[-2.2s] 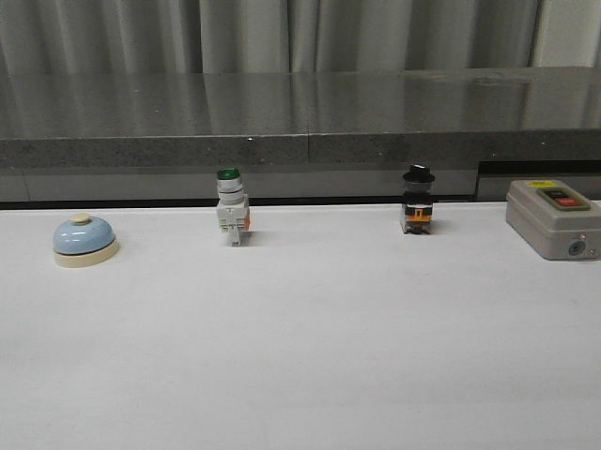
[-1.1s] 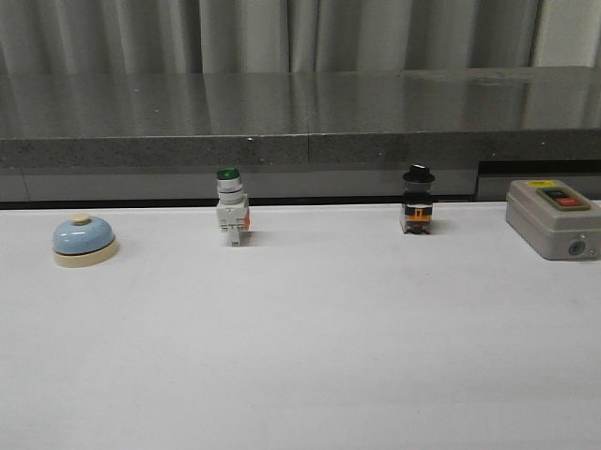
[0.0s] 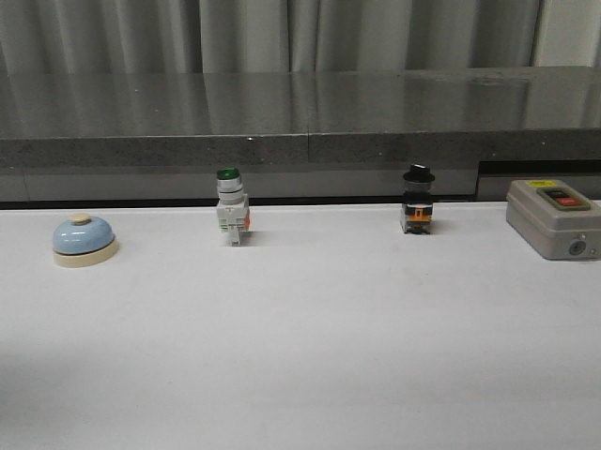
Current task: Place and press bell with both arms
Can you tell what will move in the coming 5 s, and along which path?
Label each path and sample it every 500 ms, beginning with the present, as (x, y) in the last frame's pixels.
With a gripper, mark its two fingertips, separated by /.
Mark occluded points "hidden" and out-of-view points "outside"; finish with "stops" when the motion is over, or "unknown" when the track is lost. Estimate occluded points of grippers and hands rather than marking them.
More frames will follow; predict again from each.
blue bell with cream base: (85, 241) (85, 241) (85, 241) (82, 241) (78, 241) (72, 206) (148, 184) (271, 207) (309, 268) (310, 282) (310, 285)
robot's left gripper: outside outside/(44, 95) (46, 192)/(107, 189) (53, 246)/(113, 245) (54, 257)/(111, 256) (56, 244)/(100, 243) (110, 152)/(153, 153) (264, 214)/(306, 225) (293, 283)/(335, 300) (292, 284)/(336, 302) (288, 283)/(341, 304)

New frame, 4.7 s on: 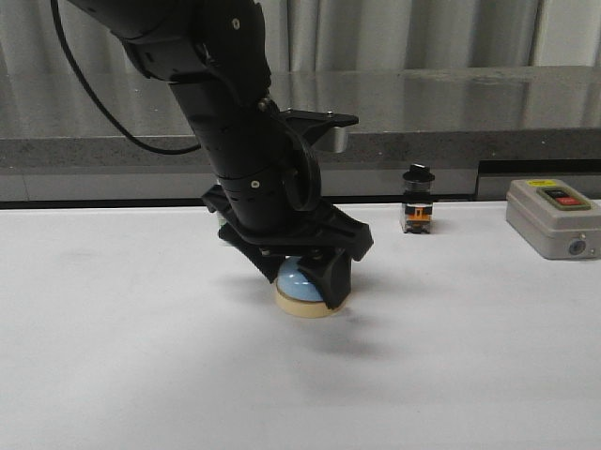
robot's left gripper: (290, 283)/(338, 303) (287, 280)/(341, 302) (223, 105)/(279, 106) outside/(39, 42) outside outside stops

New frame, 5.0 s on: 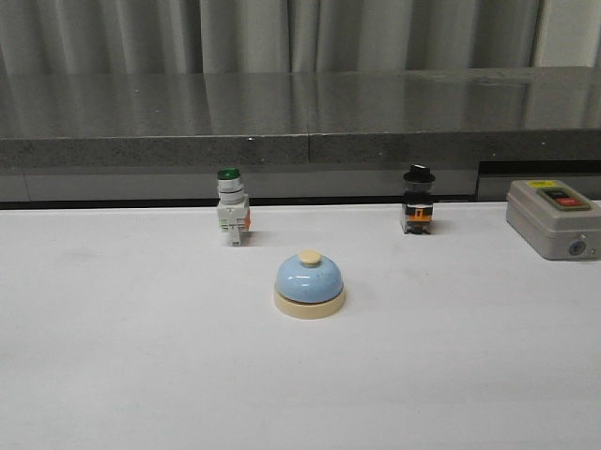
robot's right gripper: outside outside outside outside outside (488, 191)/(488, 191) (348, 209)/(348, 209) (314, 248)/(314, 248) (315, 252)/(315, 252) (380, 121)/(380, 121) outside

